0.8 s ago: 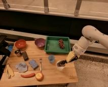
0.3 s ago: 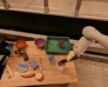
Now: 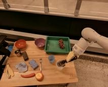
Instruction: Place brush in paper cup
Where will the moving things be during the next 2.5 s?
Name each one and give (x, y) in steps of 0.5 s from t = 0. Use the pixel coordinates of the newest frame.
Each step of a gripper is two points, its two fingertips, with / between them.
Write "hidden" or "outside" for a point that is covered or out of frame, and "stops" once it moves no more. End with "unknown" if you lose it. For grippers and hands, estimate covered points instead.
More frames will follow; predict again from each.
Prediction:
black dish brush: (67, 61) (65, 62) stops
robot's right gripper: (70, 61)/(70, 61) (68, 63)/(69, 63) (68, 63)/(68, 63) (67, 63)/(68, 63) (67, 63)/(68, 63) (64, 63)/(70, 63)

